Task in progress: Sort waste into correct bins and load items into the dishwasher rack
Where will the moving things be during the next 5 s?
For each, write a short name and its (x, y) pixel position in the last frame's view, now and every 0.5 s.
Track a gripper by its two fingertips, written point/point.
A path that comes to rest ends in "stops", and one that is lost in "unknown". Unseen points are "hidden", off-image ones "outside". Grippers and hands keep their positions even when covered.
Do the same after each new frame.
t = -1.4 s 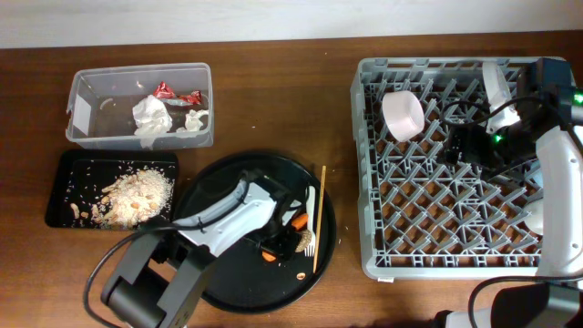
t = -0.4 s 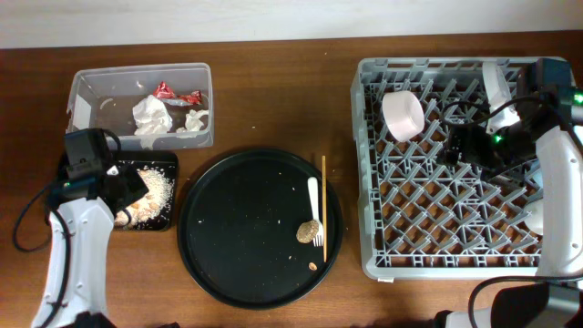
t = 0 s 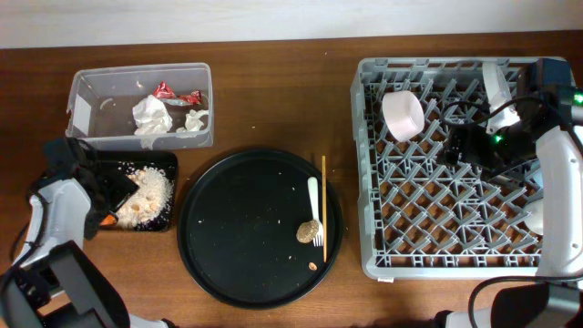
brown food lump: (307, 231) hidden hidden hidden hidden hidden (117, 188) stops
small nut piece: (312, 266) (312, 266) (312, 266) (312, 266) (312, 266) hidden hidden hidden (286, 278) hidden hidden
white plastic fork: (315, 211) (315, 211) (315, 211) (315, 211) (315, 211) (316, 212) (316, 212) hidden hidden (312, 224) (312, 220)
wooden chopstick: (324, 209) (325, 208) (325, 208) (325, 208) (325, 208) (326, 209) (327, 210) (323, 220) (320, 226) (320, 222) (321, 218)
robot's left gripper: (98, 225)/(129, 192) (273, 213)/(310, 234) (298, 229)/(308, 238) (144, 172)/(158, 169) (142, 171)/(180, 161) (299, 250)/(316, 279) (304, 250)/(314, 266) (282, 263)/(293, 278) (277, 274)/(291, 289) (286, 275)/(290, 279) (285, 253)/(301, 270)

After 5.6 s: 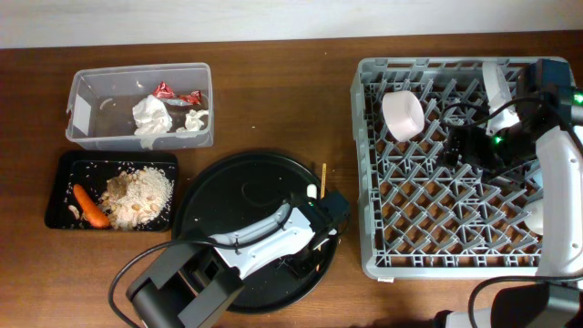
robot's left gripper: (285, 258)/(298, 271) (292, 252)/(305, 265) (294, 255)/(302, 264) (282, 264)/(291, 273) (286, 267)/(292, 272) (286, 250)/(286, 250) (137, 174)/(137, 174) (130, 192)/(157, 182) (133, 194)/(160, 184) stops
robot's right gripper: (438, 163)/(481, 179) (438, 163)/(481, 179) (438, 164)/(481, 180) (438, 164)/(481, 180) (438, 164)/(481, 181) (438, 164)/(481, 181) (438, 164)/(481, 181) (415, 167)/(459, 176) (302, 233)/(340, 233) (307, 228)/(332, 230) (316, 224)/(327, 225)

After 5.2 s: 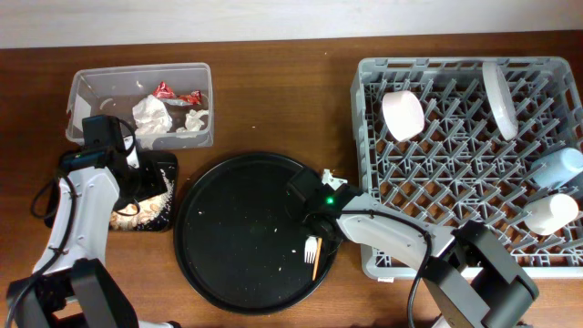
white plastic fork: (314, 228) (317, 230) (317, 230) (317, 230) (317, 230) (317, 230) (308, 224) hidden hidden (372, 196) (372, 196)
wooden chopstick: (323, 227) (342, 179) (384, 196) (382, 203) (381, 206) (381, 206) (381, 206) (381, 206) (379, 204) stops
robot's left gripper: (134, 196)/(161, 186) (134, 196)/(161, 186) (134, 196)/(161, 186) (134, 196)/(161, 186) (135, 196)/(162, 185) (135, 196)/(161, 185) (135, 196)/(162, 185) (135, 196)/(162, 185) (135, 196)/(161, 185) (180, 201)/(223, 201) (156, 224)/(205, 220)
robot's right gripper: (319, 224)/(325, 225) (341, 180)/(341, 180) (385, 191)/(385, 191) (344, 195)/(370, 194) (316, 244)/(338, 252) (310, 247)/(333, 253) (315, 248)/(327, 249) (367, 194)/(381, 196) (374, 203)/(397, 203) (441, 183)/(485, 201) (454, 219)/(507, 232)

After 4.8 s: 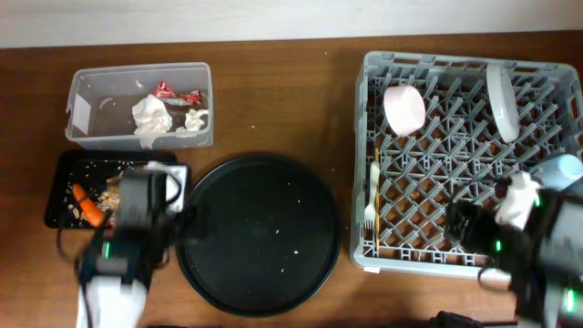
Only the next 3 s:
robot's left gripper: (165, 211)/(213, 210) (156, 224)/(205, 220) (156, 225)/(205, 221) (156, 225)/(205, 221) (151, 215)/(200, 212) (157, 206)/(207, 209) (157, 206)/(207, 209)
robot's right gripper: (449, 208)/(498, 223) (454, 219)/(507, 232) (424, 190)/(479, 183) (410, 202)/(459, 193) stops

